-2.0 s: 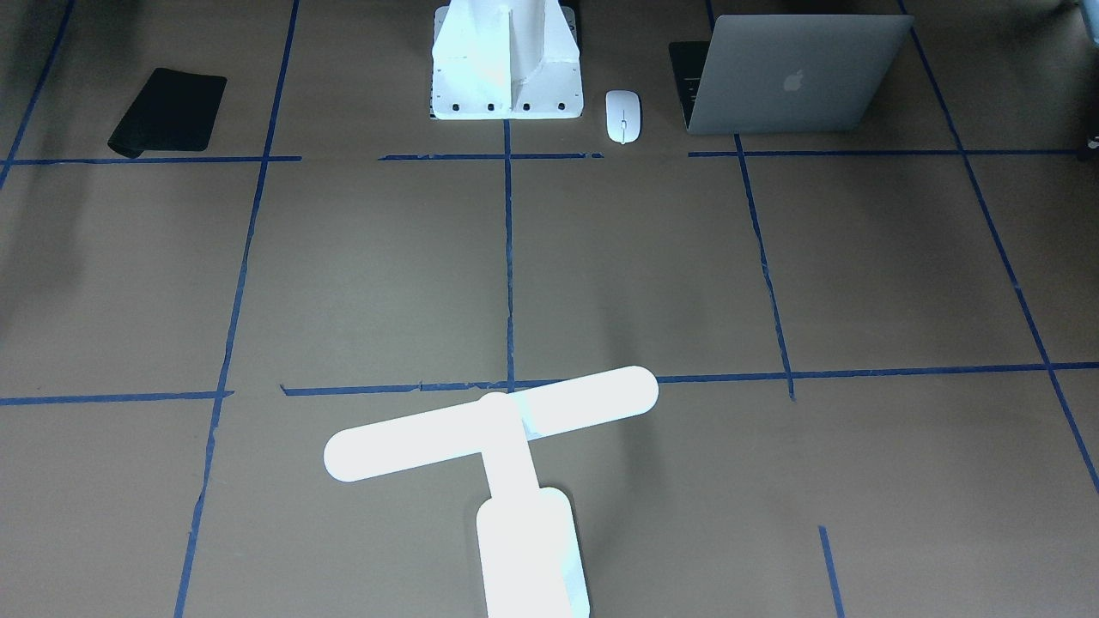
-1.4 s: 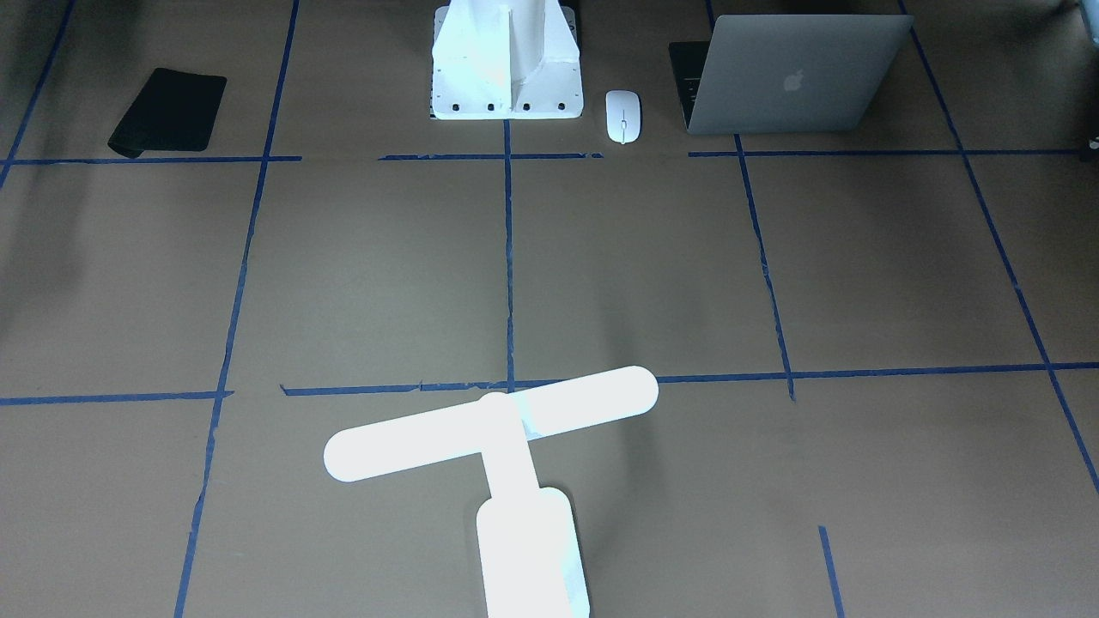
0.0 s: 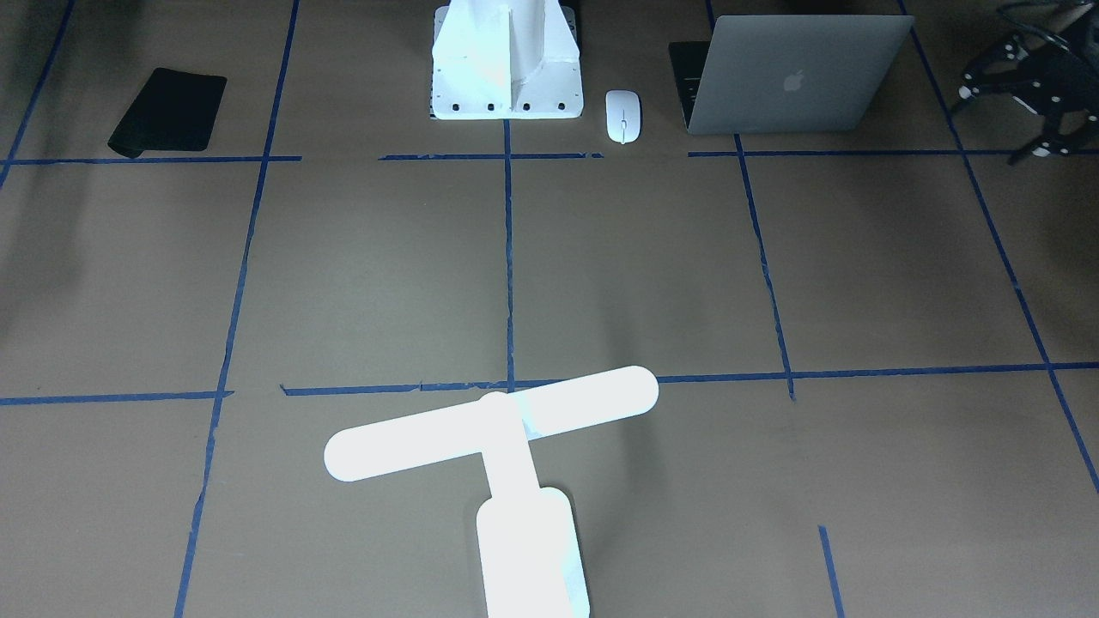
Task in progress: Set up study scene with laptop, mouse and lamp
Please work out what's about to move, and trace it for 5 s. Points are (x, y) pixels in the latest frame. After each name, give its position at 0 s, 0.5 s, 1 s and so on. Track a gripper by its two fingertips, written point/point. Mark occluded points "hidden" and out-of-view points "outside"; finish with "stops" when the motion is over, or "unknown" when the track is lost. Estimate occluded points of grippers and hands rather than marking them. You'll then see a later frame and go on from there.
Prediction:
silver laptop: (788, 74) (788, 74) (788, 74) (788, 74) (788, 74) (788, 74) (788, 74) (778, 69) (774, 68) (812, 92) (817, 132)
robot's left gripper: (1009, 157)/(953, 113) (901, 80)/(862, 26) (858, 54)/outside (844, 54)/outside (827, 50)/outside (809, 51)/outside (807, 65)/(786, 16) (803, 68)/(786, 28) (793, 57)/(791, 50) (828, 77)/(828, 73) (851, 102)/(850, 99)

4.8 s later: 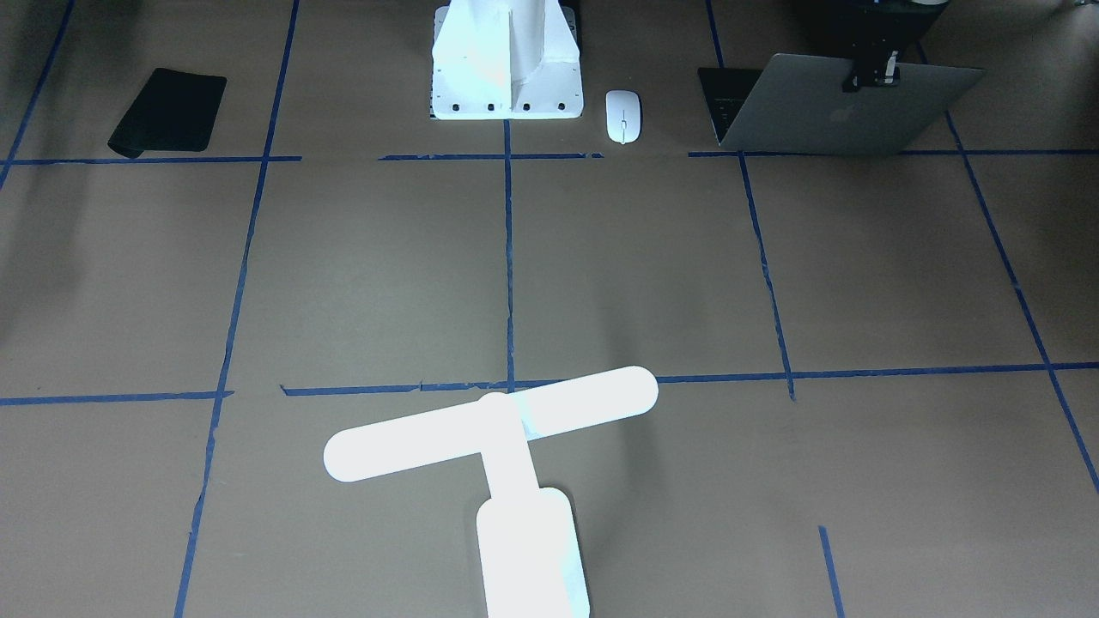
silver laptop: (833, 105) (799, 163) (766, 222) (724, 276) (660, 319) (611, 352) stops
robot's left gripper: (848, 89)/(848, 85) (842, 124)/(842, 121) (797, 194)/(797, 191) (716, 272)/(715, 268) (631, 352)/(630, 348) (607, 365)/(606, 359) (611, 376)/(604, 326) (699, 340)/(678, 275) (835, 273)/(791, 217) (962, 240)/(896, 206) (1054, 201)/(985, 184)

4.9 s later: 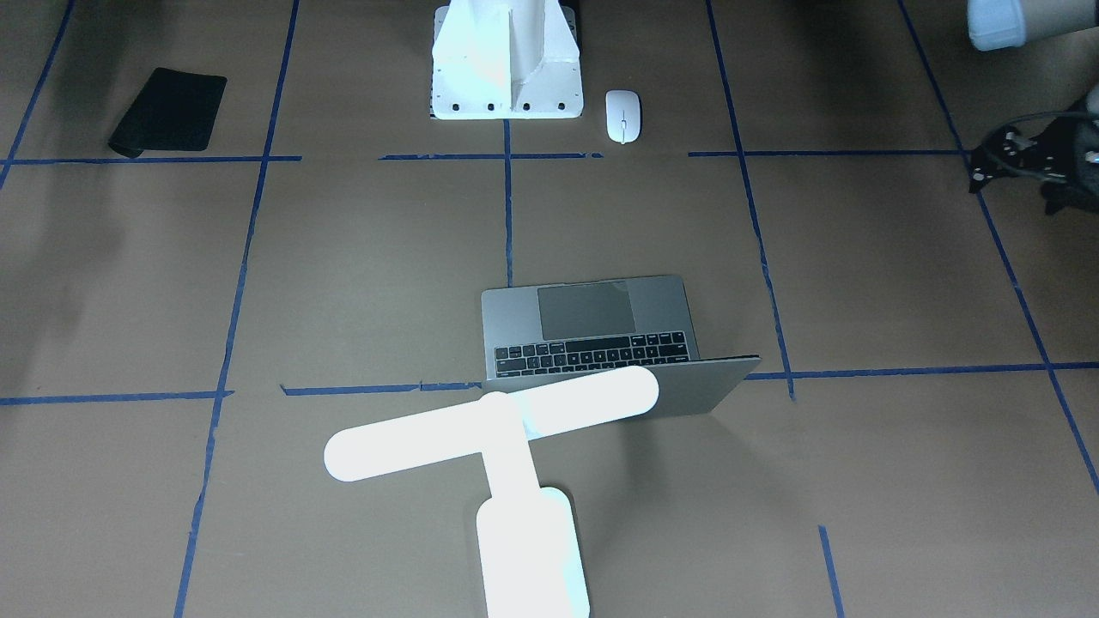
black mouse pad: (170, 113) (170, 113) (170, 113) (170, 113) (170, 113) (170, 113) (172, 115) (177, 118) (181, 121) (200, 160) (256, 229)
robot's left gripper: (1047, 206)/(977, 187) (1077, 201)/(1015, 187) (1082, 211)/(1021, 195) (1083, 207)/(1022, 192) (1087, 206)/(1025, 191) (1089, 205)/(1027, 191) (1092, 205)/(1030, 191) (1092, 204)/(1031, 190) (1089, 204)/(1028, 189) stops
robot's right gripper: outside (15, 127)/outside (74, 114)/(22, 117) (117, 119)/(68, 119) (148, 124)/(99, 121) (142, 121)/(107, 119) (137, 122)/(124, 121) (137, 122)/(127, 121) (139, 124)/(139, 124) (158, 160)/(158, 160) (194, 220)/(194, 220)

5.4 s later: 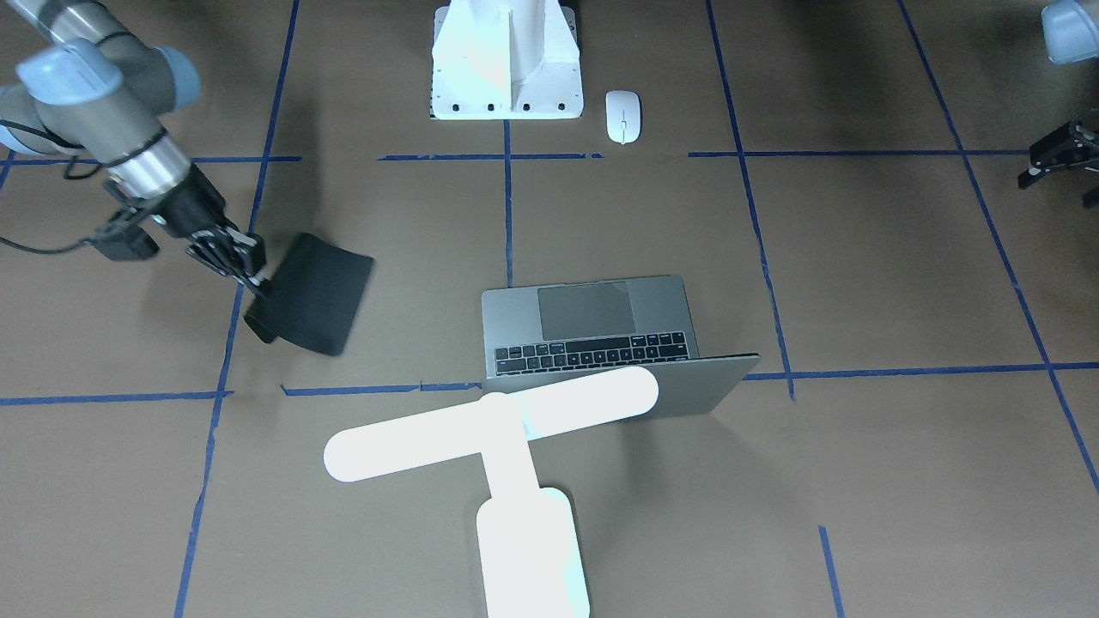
black mouse pad: (313, 295) (353, 346) (381, 382) stops
robot's left gripper: (1083, 200)/(1023, 182) (1083, 200)/(1023, 182) (1081, 199)/(1021, 180) (1079, 195)/(1015, 173) (1001, 178)/(938, 160) (877, 150)/(816, 133) (737, 121)/(682, 107) (654, 109)/(603, 99) (634, 121)/(585, 113) (649, 116)/(599, 109) (650, 111)/(601, 104)
robot's right gripper: (273, 295)/(272, 295) (337, 379)/(336, 379) (336, 396)/(323, 393) (277, 377)/(212, 370) (119, 321)/(32, 327) outside outside outside outside stops

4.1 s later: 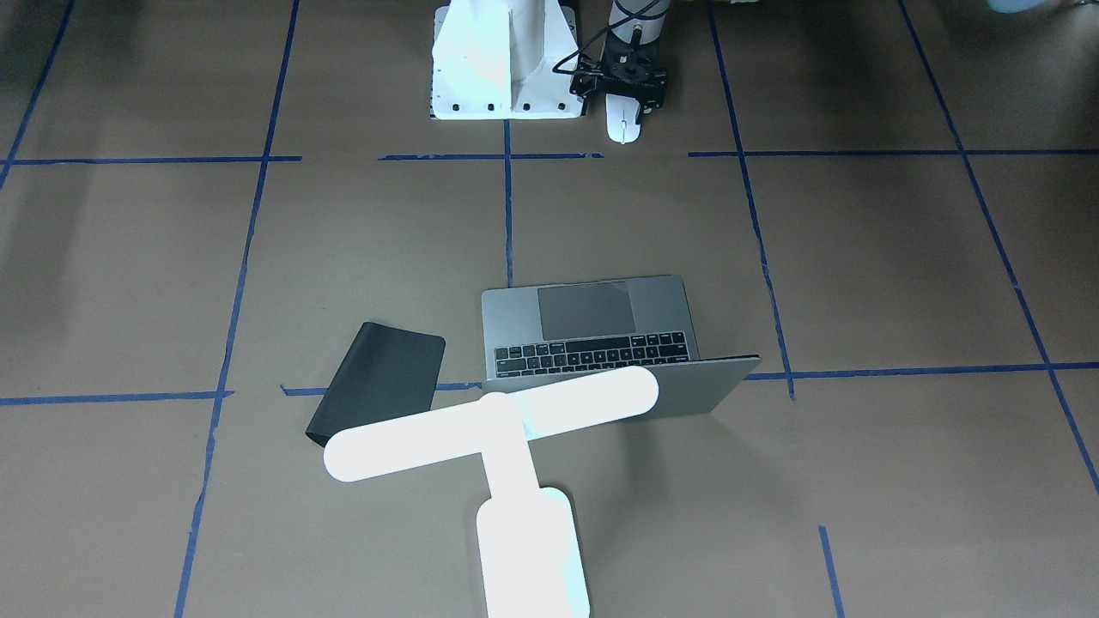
white computer mouse: (623, 117) (623, 117) (623, 117) (623, 117) (623, 117) (619, 118) (611, 121) (603, 124) (567, 150) (504, 199) (454, 244)
robot's left gripper: (635, 121)/(586, 113) (651, 115)/(601, 108) (648, 111)/(599, 104) (640, 111)/(591, 104) (644, 113)/(595, 106) (636, 115)/(601, 110) (631, 109)/(598, 104) (627, 118)/(592, 113) (599, 138)/(562, 131) (535, 188)/(496, 184) (454, 250)/(413, 249)

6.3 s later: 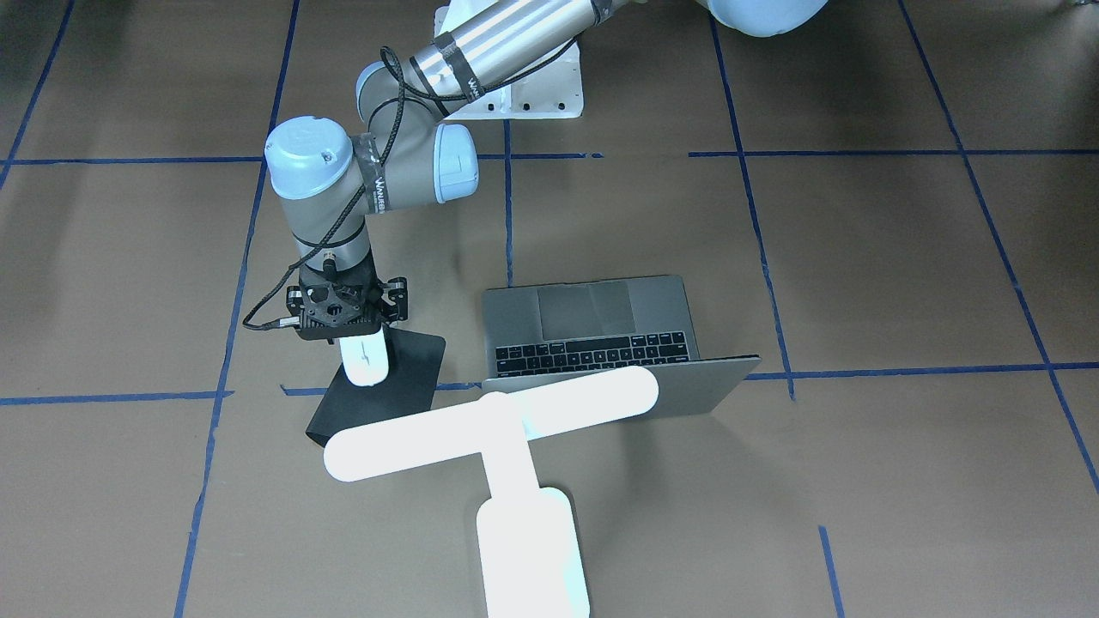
robot's left gripper: (386, 334)/(337, 339) (373, 321)/(307, 325) (363, 291)/(292, 293) (476, 253)/(411, 246) (634, 209)/(571, 190) (805, 220)/(740, 195) (1002, 212)/(928, 192) outside/(1044, 154) outside/(1083, 138) outside/(1094, 141) outside/(1093, 138)

